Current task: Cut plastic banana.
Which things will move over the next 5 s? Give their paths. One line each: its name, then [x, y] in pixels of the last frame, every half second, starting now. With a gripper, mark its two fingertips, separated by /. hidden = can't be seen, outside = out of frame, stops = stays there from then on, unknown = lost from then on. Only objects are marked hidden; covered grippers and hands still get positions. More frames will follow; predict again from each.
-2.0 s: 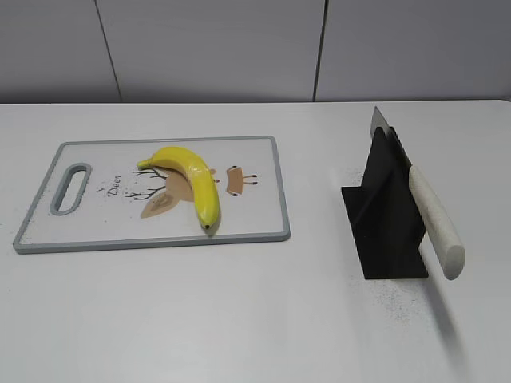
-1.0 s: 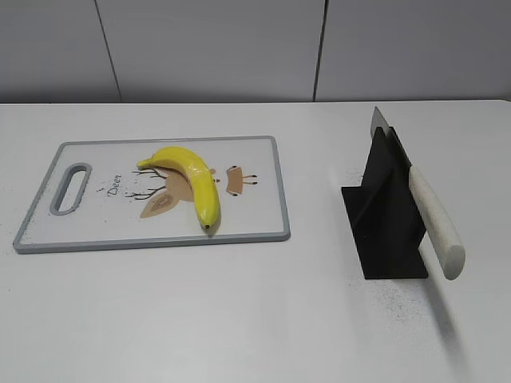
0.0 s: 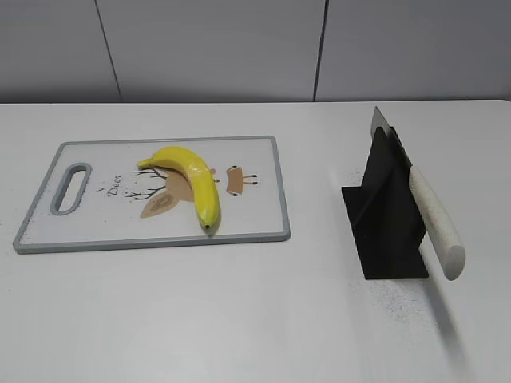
white-handled kitchen knife: [415, 190] [415, 190] [415, 190] [416, 189] [416, 189] [428, 167] [441, 97] [409, 28] [345, 22] [264, 68] [230, 76]
robot's left gripper: outside outside outside outside outside outside outside outside outside outside [72, 7]/[83, 50]
robot's right gripper: outside outside [409, 225]/[463, 222] [421, 253]/[440, 252] [421, 252]/[441, 252] [429, 221]/[450, 221] [444, 150]/[466, 151] [454, 92]/[472, 86] [405, 62]/[414, 50] [358, 84]/[359, 71] [303, 92]/[302, 81]

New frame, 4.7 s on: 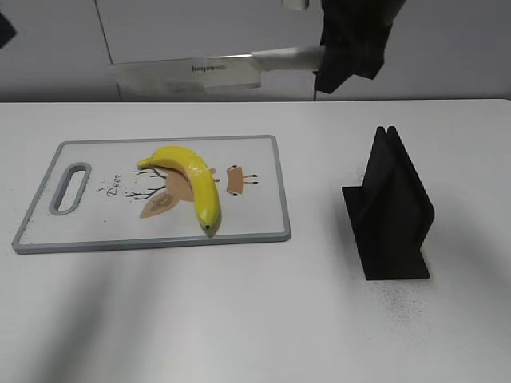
white-handled kitchen knife: [236, 72] [225, 80] [213, 87] [212, 114] [215, 147] [217, 153] [217, 135] [217, 117] [221, 106] [251, 80] [304, 38]
robot's left gripper: outside [114, 43]/[116, 83] [131, 87]/[128, 112] [128, 102]/[128, 102] [149, 150]/[149, 150] [156, 177]/[156, 177] [137, 134]/[137, 134] [134, 101]/[133, 104] [146, 75]/[153, 109] outside/[44, 38] outside
robot's right gripper: [322, 88]/[322, 77] [297, 102]/[296, 92] [290, 104]/[288, 93] [291, 103]/[290, 92] [287, 146]/[286, 137] [287, 173]/[287, 164] [287, 140]/[287, 131] [289, 117]/[288, 108] [296, 118]/[295, 109] [297, 94]/[302, 86] [325, 54]/[338, 50]

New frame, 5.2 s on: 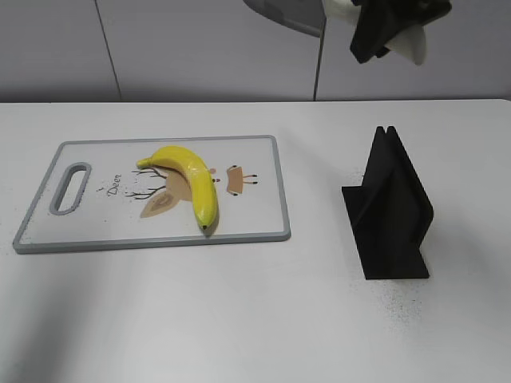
white-handled kitchen knife: [329, 18] [384, 76] [435, 113] [478, 143] [470, 136] [441, 148] [428, 159] [418, 180] [414, 186] stops
robot's right gripper: [352, 52]/[367, 49] [413, 117]/[430, 114] [465, 176]/[485, 175] outside [498, 204]/outside [441, 203]/[460, 204] [432, 208]/[451, 210] [423, 226]/[444, 227] [403, 190]/[464, 194] [491, 157]/outside outside

